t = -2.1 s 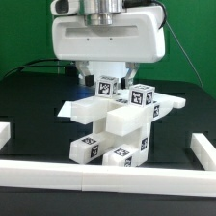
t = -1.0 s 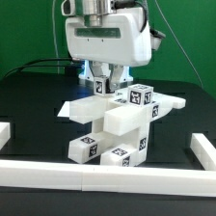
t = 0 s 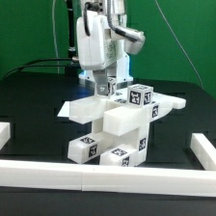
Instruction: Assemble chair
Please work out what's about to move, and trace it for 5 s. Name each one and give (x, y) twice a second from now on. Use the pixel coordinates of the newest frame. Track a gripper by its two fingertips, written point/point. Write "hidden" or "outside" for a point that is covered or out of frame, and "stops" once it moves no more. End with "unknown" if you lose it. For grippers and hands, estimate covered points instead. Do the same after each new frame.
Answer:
white cube nut with markers: (105, 88) (105, 88) (105, 88) (106, 88) (105, 88) (106, 89) (108, 89) (109, 89) stops
white toy chair: (122, 121) (122, 121) (122, 121) (123, 121) (123, 121) (123, 122) (125, 123) (126, 124) stops
gripper: (110, 86)/(105, 93) (100, 86)/(119, 91) (89, 85)/(122, 87) (97, 85)/(115, 87) (99, 85)/(107, 87) (103, 85)/(103, 87) (110, 86)/(106, 89) (106, 83)/(115, 90) (100, 85)/(124, 90) (97, 89)/(130, 92) (107, 90)/(119, 92)

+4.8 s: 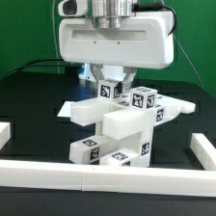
gripper: (104, 89)/(122, 92) (108, 89)/(118, 92) (109, 89)/(114, 92) (114, 90)/(112, 93) (117, 91)/(110, 94) (118, 89)/(111, 95) (105, 86)/(122, 93) (92, 89)/(123, 92) (101, 90)/(113, 92) (104, 90)/(111, 93) (105, 90)/(112, 94)

